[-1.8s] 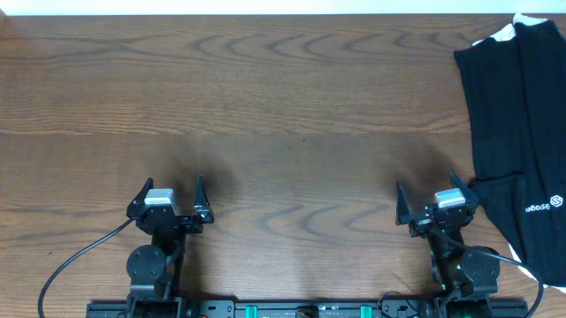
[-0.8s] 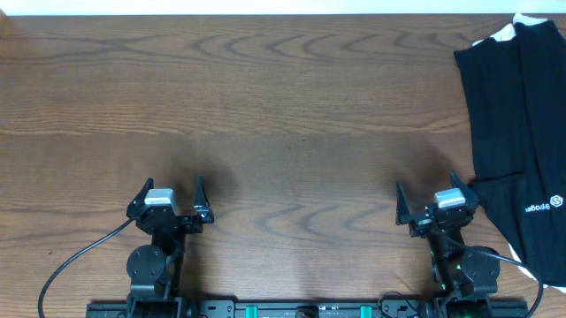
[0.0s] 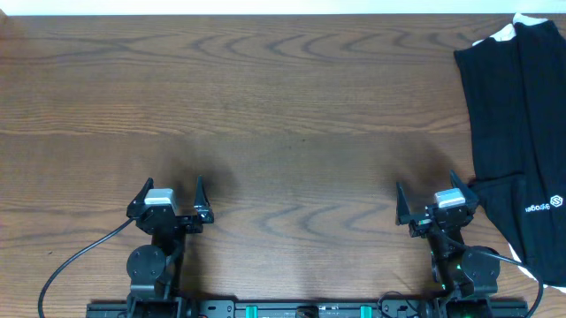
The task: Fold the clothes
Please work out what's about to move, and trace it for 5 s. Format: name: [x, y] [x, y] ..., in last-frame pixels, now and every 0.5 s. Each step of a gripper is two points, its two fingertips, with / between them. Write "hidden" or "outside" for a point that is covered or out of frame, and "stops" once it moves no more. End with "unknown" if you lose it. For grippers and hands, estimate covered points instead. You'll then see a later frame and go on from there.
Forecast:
black t-shirt: [525, 146] [525, 146] [525, 146] [525, 146] [525, 146] [525, 146] [525, 146] [525, 146] [525, 146] [524, 138] [504, 106]
robot's left gripper: [156, 178]/[202, 177] [156, 178]/[202, 177] [156, 178]/[202, 177] [158, 180]/[202, 176] [158, 162]/[203, 157] [174, 204]/[215, 197] stops
robot's right gripper: [398, 182]/[447, 172] [398, 182]/[447, 172] [398, 182]/[447, 172] [407, 181]/[453, 179] [422, 180]/[472, 186] [453, 188]/[503, 210] [509, 207]/[549, 242] [509, 218]/[544, 247] [522, 230]/[537, 240] [531, 225]/[531, 225] [471, 128]/[471, 128]

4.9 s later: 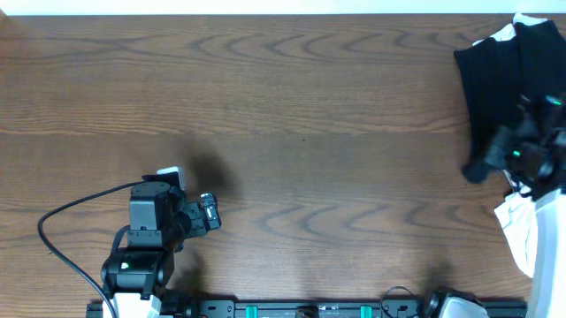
black t-shirt: [516, 106] [457, 108] [397, 110] [381, 112] [379, 114] [378, 114] [378, 114] [371, 118] [299, 130] [271, 134] [271, 134]
robot's left gripper: [177, 204]/[218, 197] [177, 204]/[218, 197] [176, 203]/[217, 197] [178, 185]/[219, 180] [239, 147]/[272, 145] [271, 160]/[301, 157] [282, 161]/[286, 161] [259, 160]/[260, 160] [147, 148]/[161, 141] [210, 201]/[238, 184] [250, 215]/[269, 203]
robot's right gripper: [497, 142]/[497, 142] [370, 110]/[370, 110] [273, 87]/[276, 86] [332, 90]/[375, 87] [428, 121]/[480, 132] [428, 131]/[480, 142] [428, 134]/[480, 145] [429, 134]/[481, 145] [430, 138]/[482, 149] stops

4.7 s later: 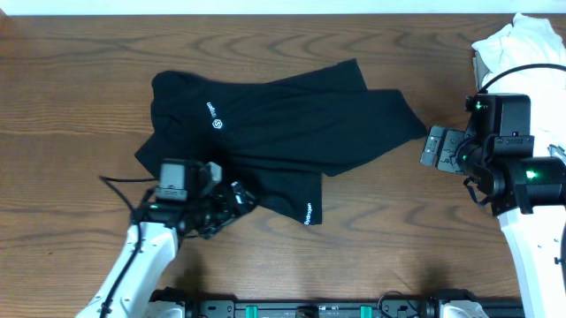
black t-shirt: [271, 134] [271, 134] [271, 135] [265, 142] [260, 148] [260, 148] [260, 148] [259, 148] [284, 152] [305, 128] [312, 85]
robot's left gripper: [235, 216]/[264, 200] [252, 205]/[268, 194] [264, 196]/[268, 193] [233, 215]/[233, 214] [201, 210]/[202, 210] [202, 213]/[202, 212] [202, 213]/[202, 213] [203, 214]/[204, 214] [191, 169]/[192, 169] [162, 136]/[164, 136] [192, 49]/[193, 49]
robot's right gripper: [429, 139]/[481, 150] [429, 141]/[480, 152] [429, 141]/[480, 152] [427, 143]/[477, 153] [399, 151]/[442, 157] [382, 165]/[419, 172] [390, 167]/[405, 169] [397, 174]/[397, 174] [466, 139]/[466, 139] [522, 116]/[522, 116] [486, 60]/[486, 60]

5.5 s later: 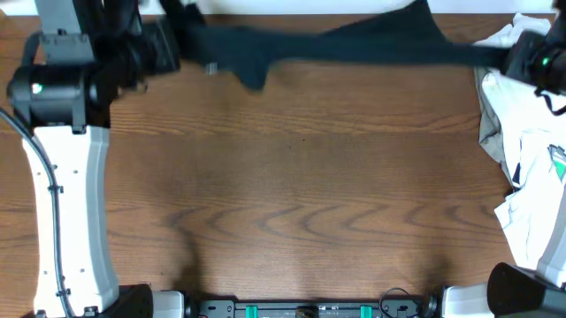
black t-shirt: [318, 42] [315, 117] [318, 130] stops
robot's left gripper: [180, 44]/[181, 43] [208, 168]/[209, 167] [217, 182]/[218, 181] [229, 135]/[230, 135] [217, 144]/[241, 138] [203, 166]/[230, 158] [230, 186]/[254, 174] [244, 174]/[260, 173] [233, 175]/[234, 175] stops
robot's right gripper: [518, 60]/[518, 60] [480, 163]/[480, 163] [479, 176]/[479, 176] [459, 148]/[459, 148] [446, 138]/[467, 143] [443, 148]/[464, 153] [443, 149]/[464, 154] [443, 149]/[464, 155] [441, 152]/[464, 157] [428, 160]/[450, 165] [422, 158]/[443, 164]

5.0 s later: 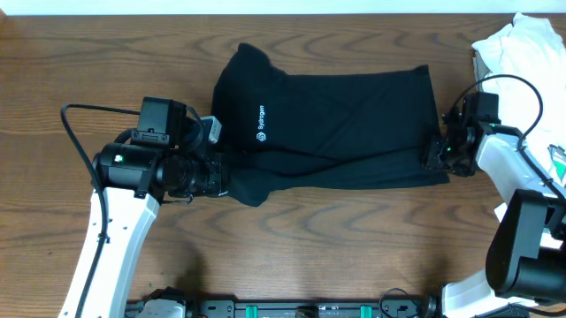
black t-shirt: [318, 127] [318, 127] [318, 127] [310, 115] [326, 147] [338, 118] [340, 36] [338, 96] [336, 123] [337, 113] [338, 106]
robot's left gripper: [229, 176]/[230, 176] [229, 176]/[230, 176] [229, 170]/[230, 170] [203, 109]/[204, 110] [168, 100]/[170, 100] [218, 15]/[219, 15] outside [214, 142]/[215, 142] [222, 193]/[223, 192] [242, 139]/[242, 138] [247, 106]/[248, 106]
robot's right gripper: [422, 158]/[443, 164] [426, 164]/[435, 166] [436, 164]/[436, 164] [518, 116]/[518, 116] [559, 99]/[559, 99] [497, 62]/[497, 62] [546, 40]/[546, 40] [497, 145]/[497, 145] [485, 179]/[485, 179] [479, 156]/[479, 156] [479, 132]/[479, 132]

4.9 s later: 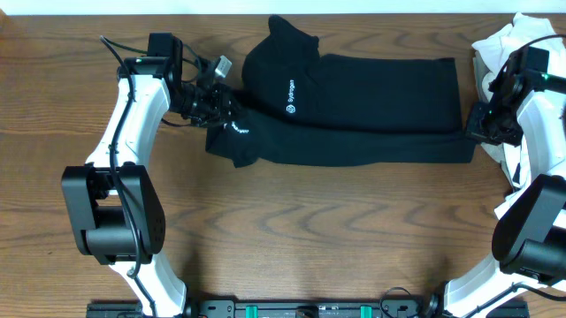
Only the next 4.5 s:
black t-shirt: [338, 106] [338, 105] [338, 105] [338, 105] [338, 105] [338, 105] [337, 105] [335, 106] [326, 112] [327, 116]
robot's left gripper: [247, 112]/[248, 112] [235, 110]/[254, 104] [215, 136]/[242, 129] [206, 140]/[234, 135] [209, 144]/[227, 142] [211, 142]/[229, 140] [213, 141]/[228, 140] [206, 140]/[207, 140] [181, 151]/[181, 150] [183, 160]/[183, 160]
robot's right gripper: [479, 136]/[479, 136] [463, 124]/[480, 130] [453, 128]/[468, 133] [430, 132]/[444, 135] [431, 132]/[443, 134] [425, 142]/[436, 144] [425, 142]/[436, 144] [425, 142]/[436, 144] [425, 143]/[436, 146] [423, 156]/[436, 160]

